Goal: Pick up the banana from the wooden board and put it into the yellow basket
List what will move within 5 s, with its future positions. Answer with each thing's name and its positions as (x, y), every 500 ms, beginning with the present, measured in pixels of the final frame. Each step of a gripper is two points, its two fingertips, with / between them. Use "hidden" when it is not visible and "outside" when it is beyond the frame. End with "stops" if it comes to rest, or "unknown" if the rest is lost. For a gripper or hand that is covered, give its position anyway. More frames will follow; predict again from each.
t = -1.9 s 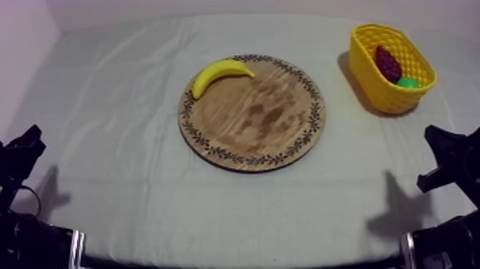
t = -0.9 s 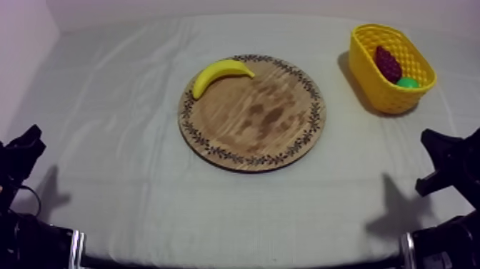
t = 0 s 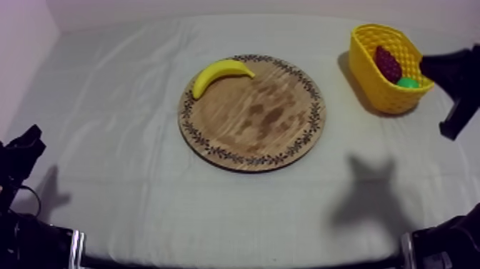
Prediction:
robot's right gripper: (431, 77)/(433, 75) outside outside outside outside (229, 30)/(231, 23) (220, 56)/(228, 15) (221, 58)/(230, 18) (224, 56)/(233, 19) (223, 69)/(231, 33) (223, 77)/(227, 45)

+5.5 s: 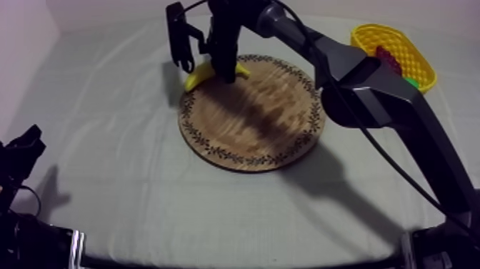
yellow banana: (215, 71) (221, 53) (277, 28) (351, 30) (388, 35) (400, 50) (399, 61) (399, 71) stops
robot's right gripper: (223, 71)/(225, 56) (233, 53)/(235, 37) (290, 32)/(293, 17) (362, 36)/(366, 22) (403, 41)/(408, 29) (402, 55)/(407, 41) (406, 49)/(408, 43) (423, 55)/(423, 55) (440, 103)/(441, 102) (449, 124)/(450, 123) (433, 142)/(435, 141)

